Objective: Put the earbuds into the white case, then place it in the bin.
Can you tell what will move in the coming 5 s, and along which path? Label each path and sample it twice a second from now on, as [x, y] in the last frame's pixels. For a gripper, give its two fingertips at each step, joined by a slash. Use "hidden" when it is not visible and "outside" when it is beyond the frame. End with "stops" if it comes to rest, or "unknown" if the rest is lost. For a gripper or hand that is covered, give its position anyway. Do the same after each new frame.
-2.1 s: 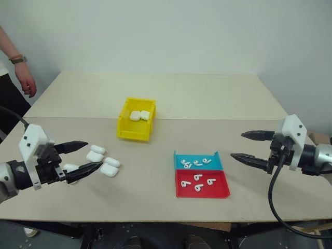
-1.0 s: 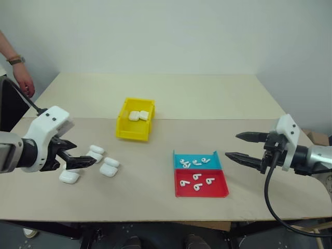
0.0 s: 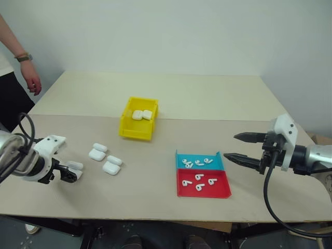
white earbud case: [74, 171] [76, 169] [73, 154] [70, 135] [91, 121] [129, 135] [147, 144] [145, 144] [146, 142] [149, 133] [154, 127]
white earbud: [212, 181] [214, 182] [214, 182] [214, 182] [214, 182] [213, 181] [212, 181] [213, 181] [212, 174] [206, 134] [192, 100]
left gripper: [63, 165]/[76, 178] [70, 165]/[85, 175] [68, 151]/[85, 161] [67, 135]/[85, 143] [90, 121]/[106, 132] [128, 130]/[140, 151] [146, 136]/[157, 162] [145, 136]/[156, 162] [145, 135]/[157, 160] [148, 128]/[160, 152] [153, 125]/[165, 146]
right gripper: [233, 136]/[223, 155] [233, 137]/[223, 155] [233, 139]/[224, 159] [233, 142]/[227, 164] [227, 150]/[224, 174] [218, 167]/[215, 186] [213, 175]/[212, 189] [214, 176]/[213, 187] [212, 171]/[212, 177] [206, 130]/[203, 136] [192, 95]/[188, 102]

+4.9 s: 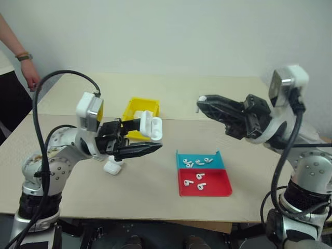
white earbud case: [151, 126] [156, 127] [160, 128] [162, 129] [156, 128] [149, 139] [149, 143] [149, 144] [149, 144] [151, 139] [154, 135]
white earbud: [201, 102] [181, 107] [167, 115] [166, 123] [160, 123] [153, 134] [153, 139] [153, 140] [153, 140] [155, 134] [158, 130]
white earbud: [208, 160] [208, 160] [208, 160] [208, 160] [208, 160] [208, 160] [208, 160] [208, 160] [208, 160] [203, 134] [186, 121]
left gripper: [150, 123]/[162, 145] [156, 124]/[167, 146] [159, 124]/[170, 146] [161, 125]/[171, 147] [155, 123]/[166, 144] [148, 134]/[160, 154] [148, 138]/[160, 158] [148, 139]/[160, 159] [148, 139]/[160, 159] [150, 134]/[162, 155] [154, 130]/[165, 150]
right gripper: [200, 97]/[197, 103] [180, 102]/[176, 109] [165, 110]/[162, 118] [165, 113]/[161, 130] [191, 103]/[188, 119] [195, 140]/[198, 154] [201, 149]/[205, 160] [204, 153]/[207, 162] [205, 156]/[207, 161] [202, 129]/[202, 135] [186, 115]/[184, 123]

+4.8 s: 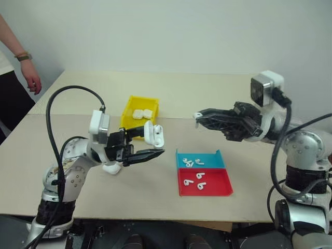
white earbud case: [154, 135] [155, 135] [155, 135] [155, 134] [155, 134] [161, 132] [171, 135] [171, 135] [177, 136] [167, 117] [153, 101]
white earbud: [158, 130] [159, 130] [159, 129] [159, 129] [159, 129] [164, 127] [174, 130] [174, 130] hidden hidden hidden
white earbud: [198, 118] [169, 126] [160, 131] [158, 136] [160, 138] [165, 136] [175, 139] [175, 139] hidden hidden hidden
left gripper: [154, 130]/[165, 150] [155, 130]/[166, 150] [155, 130]/[166, 150] [155, 130]/[166, 149] [155, 129]/[166, 148] [160, 128]/[171, 146] [170, 131]/[178, 149] [171, 131]/[179, 149] [176, 132]/[184, 150] [164, 113]/[175, 128] [148, 98]/[163, 108]
right gripper: [198, 113]/[196, 120] [169, 120]/[166, 127] [160, 126]/[157, 133] [157, 130]/[155, 141] [161, 131]/[161, 150] [174, 130]/[175, 143] [159, 115]/[158, 118] [152, 126]/[151, 129] [156, 128]/[156, 131] [181, 107]/[181, 109] [198, 107]/[198, 109]

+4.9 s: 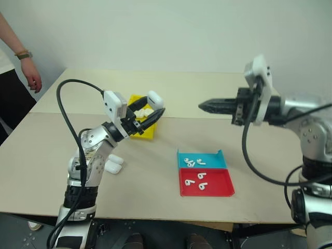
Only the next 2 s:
white earbud case: [155, 101] [143, 101] [140, 110] [146, 122] [146, 122]
left gripper: [150, 98]/[165, 108] [139, 100]/[152, 107] [127, 104]/[145, 108] [120, 112]/[141, 123] [120, 121]/[133, 141]
right gripper: [198, 105]/[198, 107] [196, 115]/[196, 116] [194, 121]/[194, 122] [198, 130]/[198, 132] [203, 144]/[203, 145]

